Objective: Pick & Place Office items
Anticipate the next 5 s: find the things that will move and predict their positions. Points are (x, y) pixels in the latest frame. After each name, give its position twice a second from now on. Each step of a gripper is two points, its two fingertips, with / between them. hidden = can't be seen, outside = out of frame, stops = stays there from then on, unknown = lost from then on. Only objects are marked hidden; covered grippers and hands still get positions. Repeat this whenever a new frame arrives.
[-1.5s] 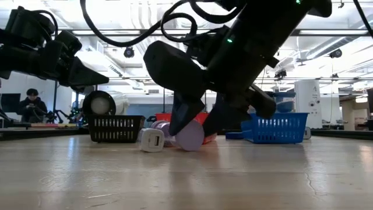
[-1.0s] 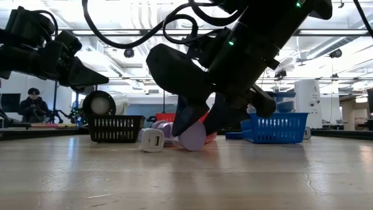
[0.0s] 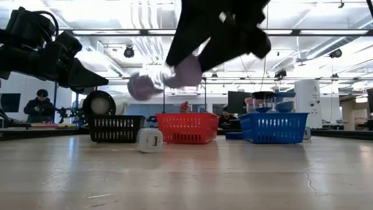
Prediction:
purple hourglass: (166, 79) (195, 95) (224, 111) (260, 126) (322, 138) (313, 138) (318, 138) (322, 137) (319, 138) (287, 108) (238, 36)
robot's left gripper: (108, 82)/(108, 82) (94, 48)/(91, 46) (111, 12)/outside (130, 19)/(114, 6) (133, 32)/(115, 15) (133, 32)/(115, 18) (133, 31)/(115, 18) (133, 30)/(115, 17) (132, 33)/(114, 20) (128, 21)/(100, 0) (149, 23)/(133, 18)
robot's right gripper: (173, 64)/(190, 73) (210, 23)/(218, 29) outside outside (267, 21)/(267, 21) (328, 48)/(331, 57) (282, 100)/(319, 106) (309, 159)/(333, 149) (325, 160)/(330, 154) (285, 124)/(286, 116) (237, 48)/(238, 52)

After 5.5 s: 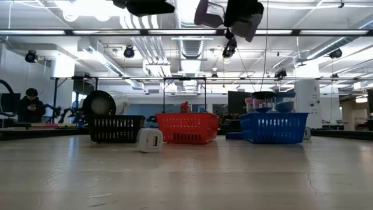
purple hourglass: (228, 19) (219, 6) (218, 7) (218, 7) (218, 8) (224, 12) (222, 13) (221, 15) (223, 20) (228, 23) (228, 24)
robot's left gripper: (174, 9)/outside (194, 1)/outside (202, 4)/outside (202, 5)/(200, 3) (201, 6)/(200, 4) outside outside outside (207, 3)/(204, 0) (202, 9)/outside (209, 17)/(206, 2)
robot's right gripper: (226, 27)/(227, 36) (220, 13)/(220, 23) (218, 14)/(218, 24) (216, 15)/(217, 24) (217, 15)/(217, 23) (221, 18)/(222, 26) (219, 19)/(220, 27) (217, 18)/(217, 26) (218, 23)/(218, 28) (225, 27)/(224, 32) (225, 29)/(225, 33)

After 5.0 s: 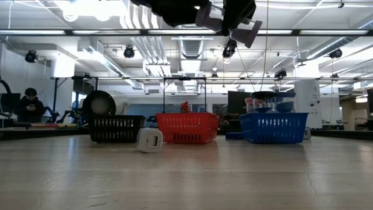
purple hourglass: (228, 24) (229, 26) (228, 25) (227, 23) (226, 22) (226, 22) (225, 14) hidden hidden hidden (144, 0)
robot's left gripper: (209, 17)/(206, 2) (216, 18)/(212, 8) (215, 18)/(212, 11) (219, 22)/(215, 15) (220, 21)/(216, 16) (220, 19)/(216, 15) (219, 16)/(215, 12) outside outside outside (140, 0)/outside
robot's right gripper: (225, 29)/(225, 33) (226, 30)/(225, 35) (224, 30)/(223, 34) (224, 28)/(223, 32) (223, 28)/(223, 32) (223, 26)/(222, 32) (224, 18)/(223, 29) outside outside outside outside

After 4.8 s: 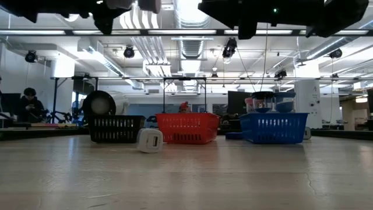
purple hourglass: (134, 0) (160, 0) hidden hidden hidden hidden hidden (194, 6) (220, 22) (246, 38) (251, 65)
robot's left gripper: (129, 5)/outside (156, 0)/outside outside outside outside outside outside (137, 13)/outside (112, 49)/(94, 35) (103, 47)/(99, 45) (102, 46)/(100, 45)
robot's right gripper: (199, 5)/outside outside outside outside outside outside outside outside (235, 14)/(232, 13) (254, 28)/(250, 32) (249, 58)/(246, 62)

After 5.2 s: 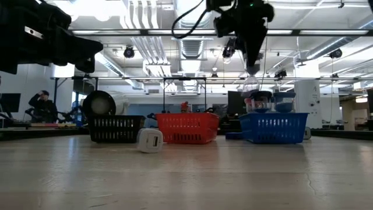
purple hourglass: (251, 78) (239, 82) (247, 67) (268, 67) (290, 94) (288, 114) (294, 115) (300, 116) (303, 116) stops
blue plastic basket: (274, 128) (282, 128) (283, 128) (284, 128) (285, 128) (286, 128) stops
black hourglass: (262, 116) (270, 116) (274, 119) (276, 121) stops
light blue hourglass: (284, 117) (286, 116) (291, 116) (294, 116) (293, 116) (292, 117) (295, 117) (297, 117) stops
dark blue hourglass: (265, 118) (270, 118) (274, 118) (276, 118) (276, 118) (278, 118) (279, 117) stops
pink hourglass: (254, 118) (258, 118) (258, 117) (259, 117) (259, 117) (259, 117) (260, 117) stops
robot's left gripper: (102, 46)/(100, 45) (102, 46)/(100, 45) (102, 46)/(100, 45) (102, 46)/(100, 45) (102, 46)/(100, 45) (102, 46)/(100, 45) (102, 46)/(100, 45) (102, 46)/(100, 44) (105, 46)/(103, 45) (114, 30)/(114, 30) (116, 29)/(116, 29)
robot's right gripper: (251, 66)/(248, 70) (232, 72)/(231, 77) (235, 67)/(234, 72) (266, 49)/(264, 56) (292, 85)/(287, 89) (294, 108)/(289, 110) (288, 97)/(282, 101) (249, 29)/(247, 37) outside (255, 16)/(255, 16) (263, 31)/(263, 32)

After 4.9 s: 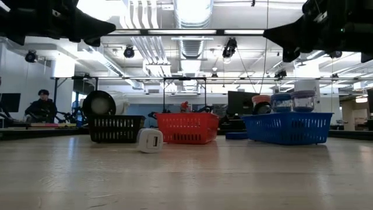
robot's left gripper: (115, 28)/(115, 28) (118, 52)/(118, 52) (117, 57)/(117, 56) (117, 57)/(117, 56) (117, 57)/(117, 56) (117, 58)/(117, 58) (116, 64)/(116, 64) (115, 69)/(115, 69) stops
robot's right gripper: (263, 33)/(263, 33) (265, 47)/(264, 48) (260, 51)/(260, 51) (252, 51)/(252, 51) (238, 58)/(238, 58) (252, 91)/(251, 91) (251, 108)/(245, 110) (256, 119)/(246, 120) (260, 132)/(248, 131) (261, 140)/(251, 138) (254, 131)/(249, 130)

